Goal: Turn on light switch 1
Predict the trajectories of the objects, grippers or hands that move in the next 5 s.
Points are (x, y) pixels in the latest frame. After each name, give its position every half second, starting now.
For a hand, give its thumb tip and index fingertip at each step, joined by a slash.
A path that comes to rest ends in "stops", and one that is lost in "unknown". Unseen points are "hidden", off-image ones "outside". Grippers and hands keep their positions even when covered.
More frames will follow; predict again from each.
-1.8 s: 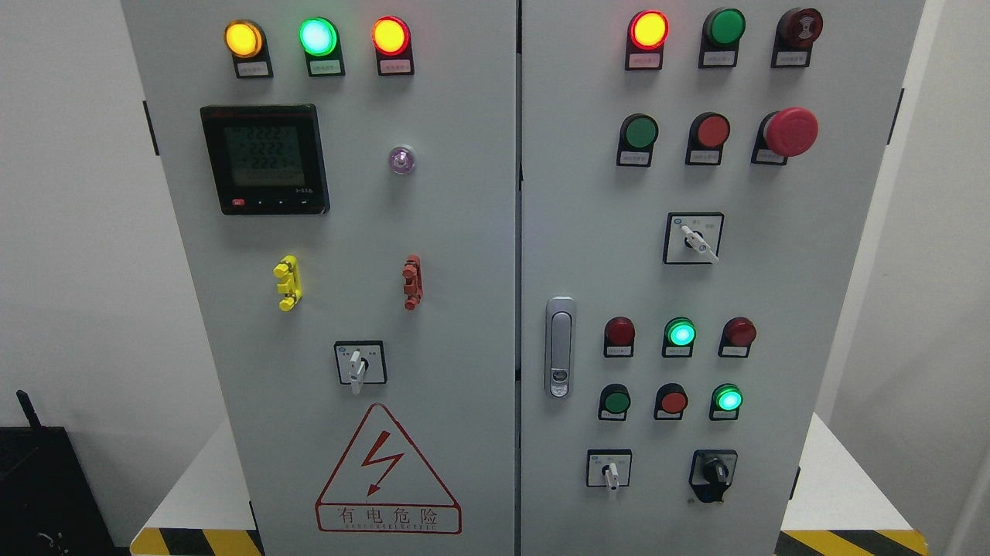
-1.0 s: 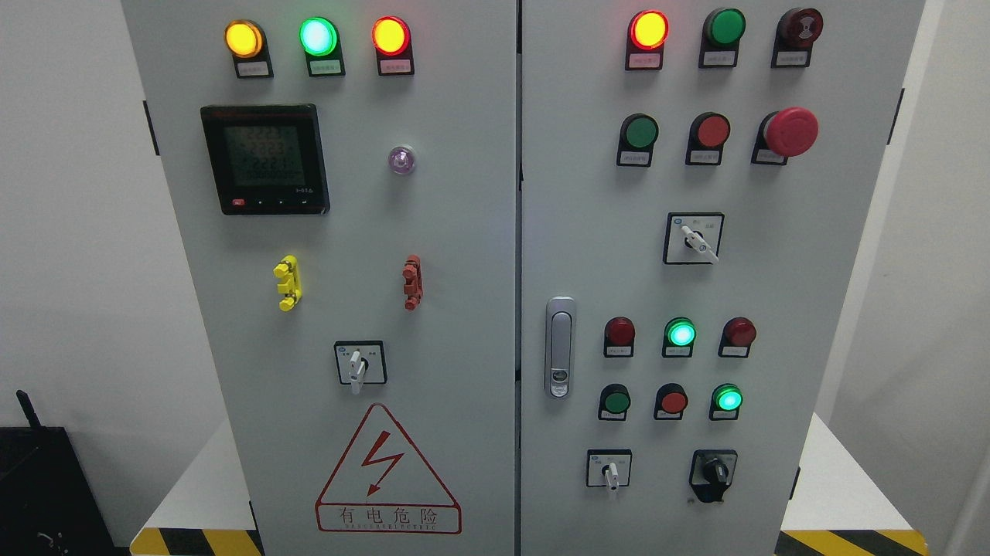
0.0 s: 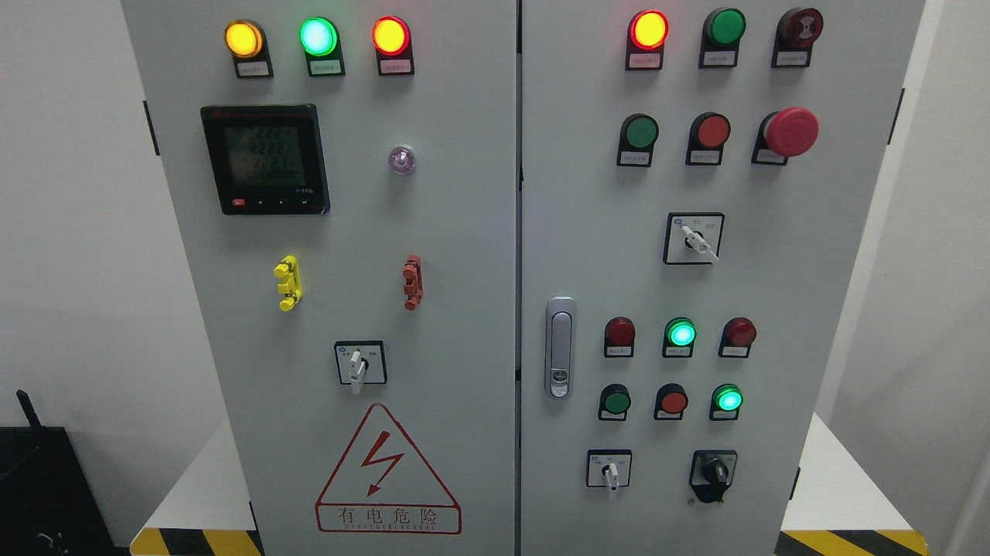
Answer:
grey five-fingered robot hand: outside outside outside (334, 536)/(319, 524) (330, 503)/(308, 491) (330, 463)/(303, 453) (339, 433)/(311, 427) (351, 413)/(322, 411) (368, 396)/(338, 394) (376, 387)/(348, 387) (376, 382)/(350, 386)

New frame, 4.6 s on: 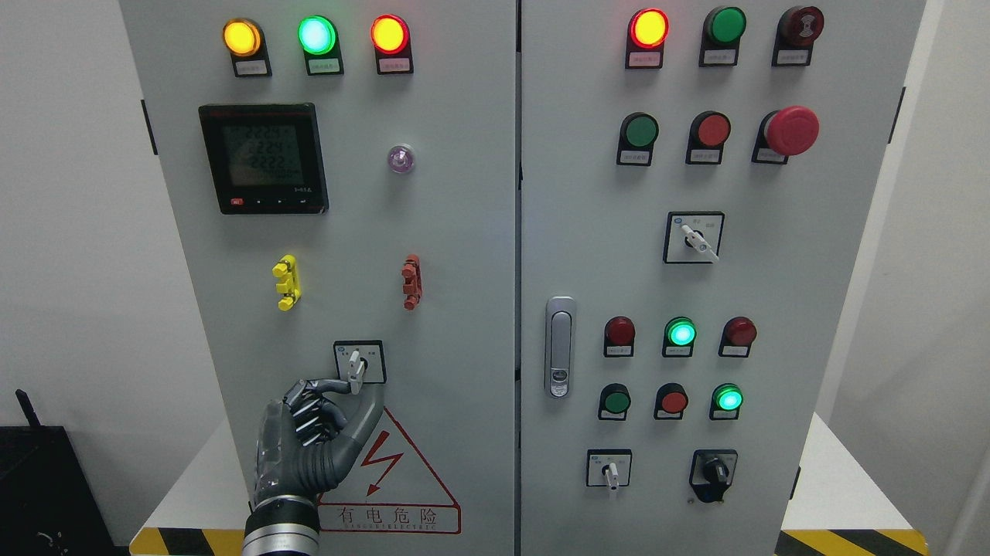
grey five-fingered robot hand: (377, 386)/(350, 386) (376, 381)/(350, 386) (374, 377)/(351, 385) (372, 372)/(351, 384) (369, 369)/(351, 382) stops

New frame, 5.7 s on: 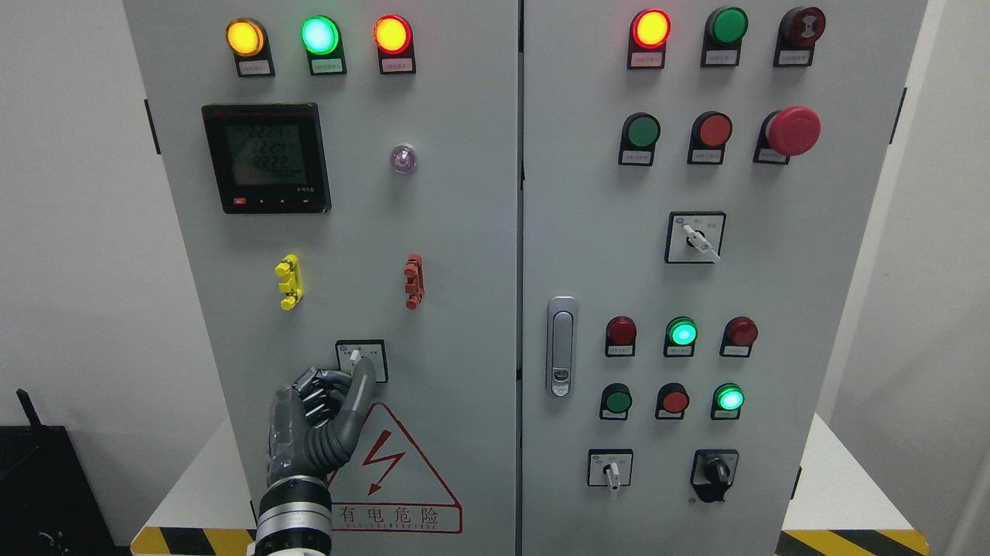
grey five-fingered robot hand: (367, 361)/(353, 378) (367, 361)/(345, 374) (362, 360)/(343, 374) (361, 360)/(342, 378) (360, 365)/(342, 384) (360, 373)/(342, 391) (359, 381)/(342, 398) (347, 464)/(331, 469) outside outside outside

